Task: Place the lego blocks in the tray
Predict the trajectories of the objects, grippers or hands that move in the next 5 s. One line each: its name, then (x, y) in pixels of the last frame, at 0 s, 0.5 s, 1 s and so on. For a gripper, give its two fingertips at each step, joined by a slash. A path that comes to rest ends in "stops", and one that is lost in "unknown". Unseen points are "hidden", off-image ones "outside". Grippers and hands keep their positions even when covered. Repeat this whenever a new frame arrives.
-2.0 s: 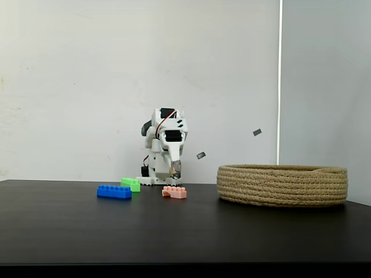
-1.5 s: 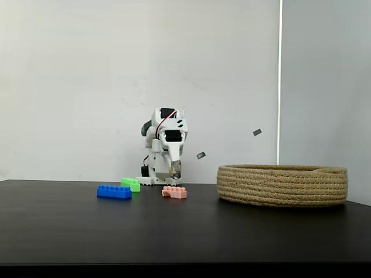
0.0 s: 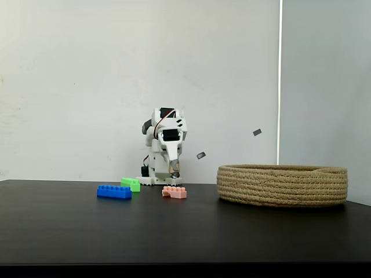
pink lego block: (174, 192) (174, 192) (174, 192) (174, 192) (174, 192) (174, 191) (184, 178) (229, 146) (262, 133) hidden hidden
gripper: (180, 174)/(180, 174) (171, 173)/(155, 175) (165, 181)/(139, 184) (174, 189)/(146, 190) (180, 200)/(151, 198) (182, 209)/(158, 209) (184, 190)/(175, 190) (238, 154)/(229, 156) (282, 140)/(256, 150) (234, 154)/(208, 159) (166, 165)/(144, 166)

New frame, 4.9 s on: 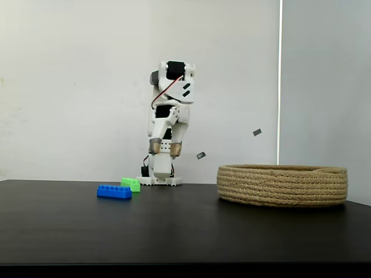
green lego block: (130, 185) (130, 185) (130, 185) (130, 185) (135, 185) (158, 168) (192, 140) (238, 145) hidden hidden hidden
gripper: (177, 167)/(153, 168) (139, 172)/(125, 171) (139, 179)/(119, 177) (140, 188)/(121, 186) (141, 198)/(125, 195) (143, 196)/(138, 196) (192, 154)/(184, 156) (251, 141)/(242, 144) (264, 162)/(234, 171) (182, 154)/(152, 159) (139, 180)/(108, 181)

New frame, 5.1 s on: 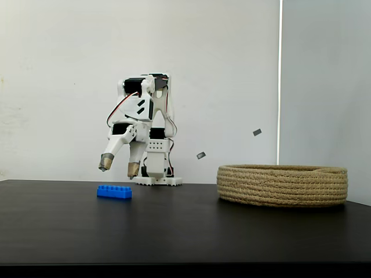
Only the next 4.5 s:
blue lego block: (114, 192) (114, 192) (118, 191) (164, 156) (243, 117) hidden hidden hidden hidden hidden
gripper: (134, 185)/(103, 185) (127, 203)/(96, 201) (122, 210)/(111, 209) (160, 178)/(153, 178) (250, 118)/(242, 123) (277, 132)/(262, 139) (260, 148)/(241, 154) (207, 151)/(207, 151) (179, 166)/(179, 166) (172, 172)/(172, 172)

